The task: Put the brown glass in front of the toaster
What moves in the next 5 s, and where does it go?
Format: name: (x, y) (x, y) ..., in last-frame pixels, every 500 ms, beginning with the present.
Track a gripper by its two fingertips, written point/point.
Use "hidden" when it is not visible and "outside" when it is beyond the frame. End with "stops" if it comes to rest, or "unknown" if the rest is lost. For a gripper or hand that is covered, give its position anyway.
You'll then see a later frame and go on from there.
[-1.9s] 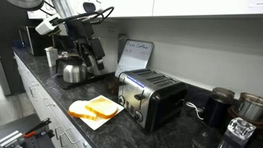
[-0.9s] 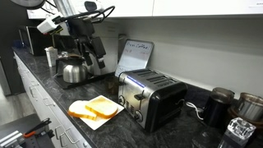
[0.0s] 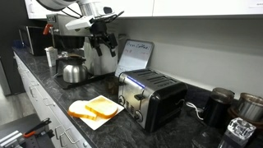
brown translucent glass: (112, 85) (112, 85) (112, 85) (112, 85) (112, 85) (112, 85) (112, 85) (111, 84) (110, 83) (107, 79) (102, 72)
gripper: (113, 56)/(101, 56) (113, 56)/(101, 56) (109, 59)/(95, 58) (108, 67)/(94, 66) (107, 69)/(93, 68) (109, 76)/(95, 75) (109, 80)/(96, 80) (108, 82)/(97, 81) (104, 83)/(99, 83) (102, 80)/(101, 80) (95, 70)/(94, 70)

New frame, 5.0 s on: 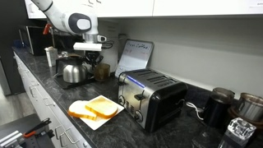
brown translucent glass: (102, 72) (89, 72) (77, 73) (66, 73) (63, 69) (66, 74) (67, 79) (65, 86) (69, 90) (89, 101) (94, 104)
gripper: (95, 70)/(94, 70) (81, 66)/(80, 66) (69, 68)/(69, 68) (61, 66)/(60, 65) (59, 62)/(59, 62) (63, 62)/(63, 62) (69, 70)/(69, 70) (70, 73)/(70, 73) (73, 76)/(74, 76) (97, 87)/(97, 86) (99, 88)/(99, 87)

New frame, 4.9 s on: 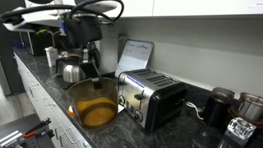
brown translucent glass: (94, 103) (93, 106) (106, 112) (117, 116) (126, 121) (129, 123) (128, 123) (124, 126) (122, 127) stops
gripper: (99, 88)/(99, 87) (99, 91)/(99, 90) (112, 96)/(112, 95) (124, 102)/(124, 101) (128, 111)/(128, 110) (135, 110)/(135, 109) (132, 110)/(132, 110) (128, 114)/(128, 113) (123, 118)/(125, 114) (125, 109)/(128, 99) (111, 87)/(114, 75)

